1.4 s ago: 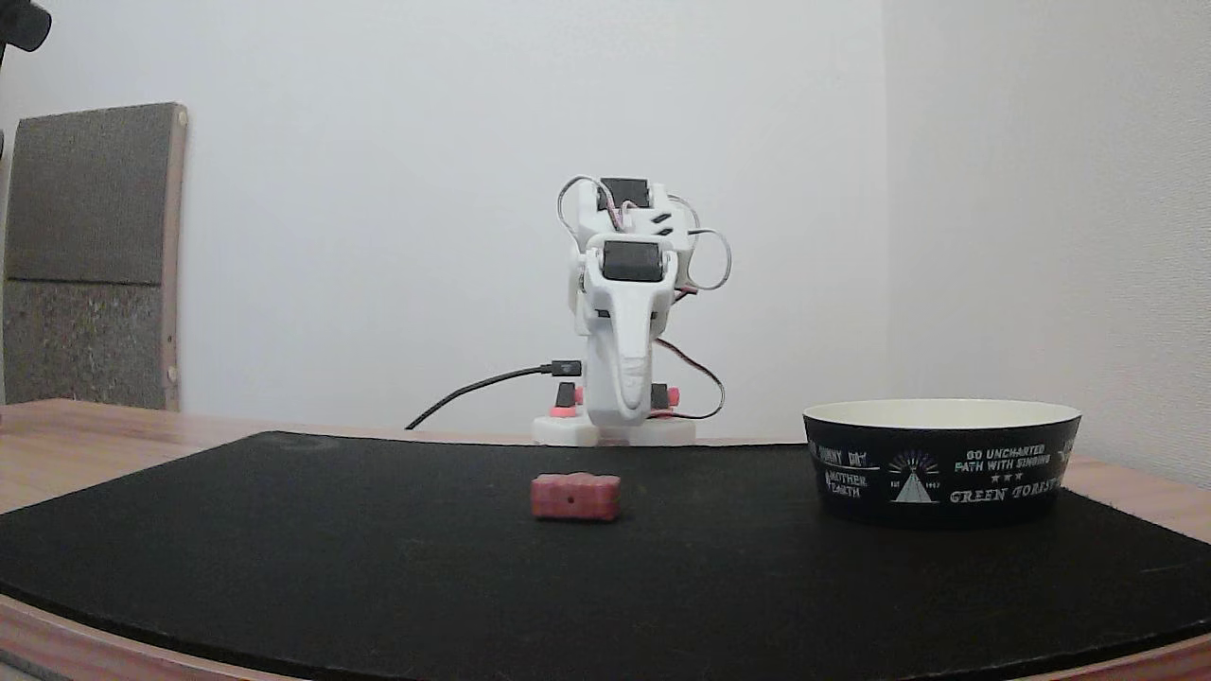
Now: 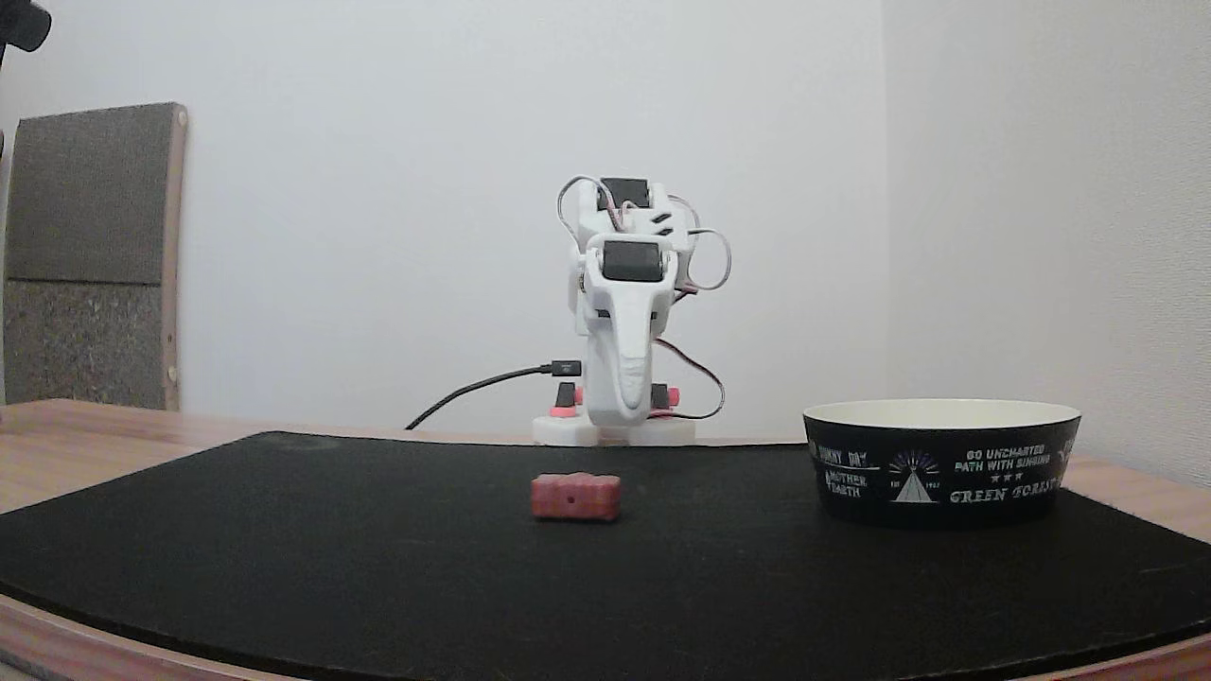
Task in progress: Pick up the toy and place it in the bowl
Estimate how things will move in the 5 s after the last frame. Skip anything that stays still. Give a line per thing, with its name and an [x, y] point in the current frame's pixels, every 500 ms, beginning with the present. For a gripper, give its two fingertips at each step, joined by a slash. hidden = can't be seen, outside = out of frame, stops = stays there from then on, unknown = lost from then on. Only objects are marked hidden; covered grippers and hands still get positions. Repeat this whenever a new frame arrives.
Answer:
red toy block: [575, 498] [575, 498] [575, 498] [575, 498] [575, 498] [575, 498] [575, 498] [626, 451] [710, 374] [795, 297] hidden
white robot gripper: [632, 407]/[630, 416] [632, 407]/[630, 416] [645, 305]/[630, 416] [640, 267]/[628, 401] [622, 243]/[616, 359] [600, 396]/[601, 437] [570, 475]/[576, 481] [618, 458]/[616, 458] [717, 376]/[699, 390] [816, 294]/[782, 322] [903, 300]/[843, 362]

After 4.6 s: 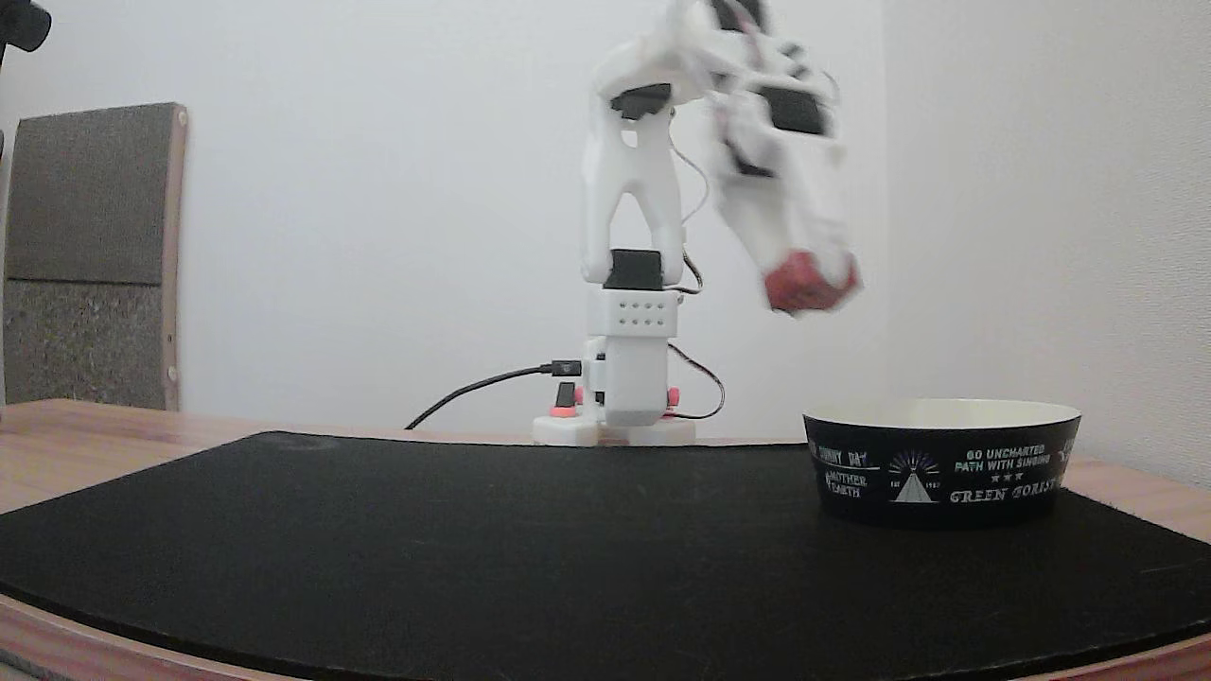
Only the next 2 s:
white robot gripper: [836, 278]/[799, 308] [920, 305]/[854, 376] [789, 197]/[749, 280] [655, 273]/[647, 314] [649, 375]/[644, 394]

